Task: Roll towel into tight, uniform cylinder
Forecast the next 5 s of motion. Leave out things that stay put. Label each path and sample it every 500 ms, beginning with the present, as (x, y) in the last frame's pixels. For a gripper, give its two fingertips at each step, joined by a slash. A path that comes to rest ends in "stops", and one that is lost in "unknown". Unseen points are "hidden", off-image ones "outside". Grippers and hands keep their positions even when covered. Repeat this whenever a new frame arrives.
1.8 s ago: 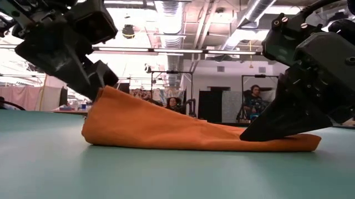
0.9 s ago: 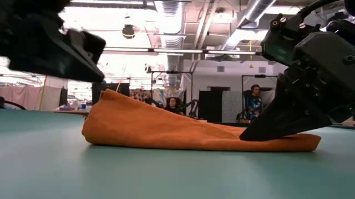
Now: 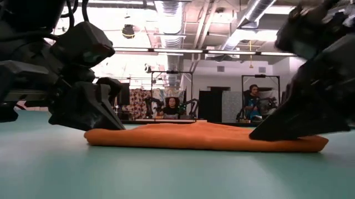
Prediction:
orange towel: (203, 137) (204, 138) (202, 137) (200, 137) (193, 134) (193, 134) (193, 133) (190, 133) (193, 133) (198, 134) (202, 134)
left gripper: (123, 134)/(127, 132) (123, 134)/(127, 132) (122, 134)/(126, 132) (121, 135)/(125, 133) (81, 95)/(85, 91) (70, 139)/(98, 118) (62, 141)/(101, 115) (71, 136)/(105, 110) (81, 135)/(106, 114) (90, 134)/(107, 121) (99, 134)/(109, 127)
right gripper: (251, 139)/(249, 135) (280, 109)/(272, 103) (277, 150)/(263, 130) (272, 149)/(267, 139) (263, 145)/(266, 139) (262, 145)/(266, 139) (262, 145)/(266, 139) (259, 144)/(263, 138) (262, 145)/(265, 138) (268, 145)/(268, 139) (273, 145)/(272, 139)

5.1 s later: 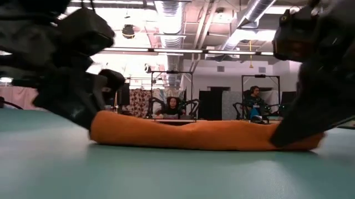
orange towel: (203, 134) (219, 128) (231, 127) (237, 129) (241, 125) (241, 125) (242, 125) (243, 125) (244, 128) (241, 129) (239, 129)
left gripper: (101, 134)/(109, 128) (122, 121)/(123, 121) (135, 119)/(129, 123) (137, 125)/(125, 132) (141, 118)/(127, 132) (143, 116)/(128, 132) (144, 113)/(129, 132) (146, 111)/(129, 132) (149, 110)/(130, 132) stops
right gripper: (274, 145)/(272, 139) (290, 137)/(287, 131) (297, 132)/(294, 126) (294, 117)/(291, 109) (296, 82)/(293, 71) (264, 90)/(257, 80) (233, 97)/(222, 89) (213, 110)/(204, 105) (212, 129)/(209, 126) (209, 132)/(207, 128) (206, 135)/(204, 131)

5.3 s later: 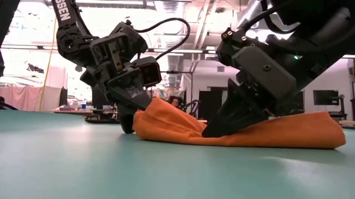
left gripper: (150, 111)/(128, 132) (147, 110)/(128, 132) (131, 115)/(121, 130) (115, 98)/(119, 96) (132, 89)/(136, 86) (147, 94)/(150, 90) (151, 94)/(154, 90) (156, 113)/(161, 109) (155, 119)/(159, 116) (155, 123)/(159, 121) (162, 126)/(166, 124)
right gripper: (204, 137)/(202, 133) (204, 137)/(202, 133) (202, 136)/(200, 133) (199, 136)/(197, 133) (199, 136)/(197, 133) (199, 136)/(197, 133) (199, 136)/(197, 133) (202, 130)/(200, 127) (216, 102)/(213, 98) (239, 114)/(236, 110) (247, 122)/(243, 118)

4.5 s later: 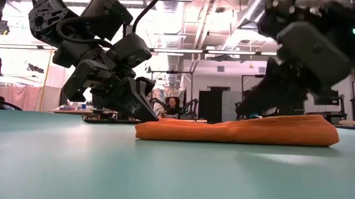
orange towel: (239, 132) (241, 133) (244, 134) (242, 135) (233, 136) (224, 137) (209, 139) (193, 140) (191, 140) (185, 140) (169, 138)
left gripper: (155, 123)/(159, 121) (162, 126)/(166, 124) (169, 130)/(173, 127) (168, 132)/(172, 130) (154, 133)/(158, 131) (141, 134)/(145, 132) (120, 135)/(124, 133) (99, 137)/(104, 134) (99, 137)/(103, 134) (93, 128)/(97, 125) (79, 101)/(85, 97)
right gripper: (239, 114)/(236, 110) (247, 122)/(243, 118) (254, 130)/(250, 126) (262, 126)/(257, 123) (270, 106)/(265, 102) (278, 86)/(274, 81) (280, 87)/(267, 80) (277, 111)/(253, 99) (270, 157)/(251, 129) (266, 153)/(258, 137) (253, 148)/(258, 139)

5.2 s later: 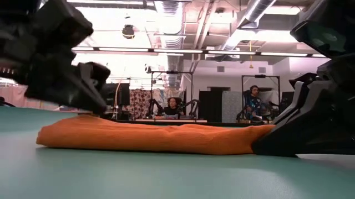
orange towel: (169, 138) (166, 139) (158, 123) (158, 125) (159, 127) (158, 127) (158, 127) (159, 127) (159, 127) stops
left gripper: (101, 114)/(106, 109) (94, 134)/(100, 131) (60, 133)/(68, 128) (27, 116)/(34, 112) (5, 87)/(11, 82) (50, 59)/(56, 54) (65, 83)/(72, 78) (72, 86)/(80, 81) (79, 88)/(87, 84) (79, 100)/(91, 92) (68, 125)/(87, 109)
right gripper: (253, 148)/(258, 139) (255, 145)/(260, 137) (247, 108)/(252, 105) (244, 118)/(250, 113) (243, 126)/(248, 120) (238, 126)/(244, 120) stops

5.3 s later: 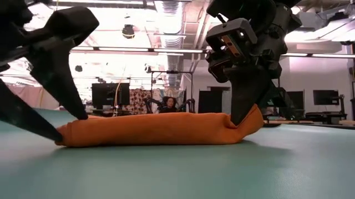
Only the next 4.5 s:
orange towel: (162, 129) (167, 130) (171, 130) (175, 123) (185, 123) (179, 113) (204, 123) (208, 119) (192, 106) (171, 94)
left gripper: (61, 139)/(85, 119) (71, 140)/(87, 124) (80, 140)/(89, 130) (95, 110)/(101, 104) (106, 111)/(111, 106) (95, 77)/(103, 72) (107, 108)/(114, 104) (112, 96)/(120, 91) (100, 59)/(108, 54) (76, 22)/(87, 18)
right gripper: (235, 124)/(241, 119) (237, 125)/(243, 119) (239, 125)/(245, 119) (240, 124)/(246, 119) (248, 122)/(253, 117) (268, 117)/(270, 112) (281, 117)/(281, 112) (290, 118)/(289, 112) (290, 113)/(288, 108) (279, 101)/(278, 96)

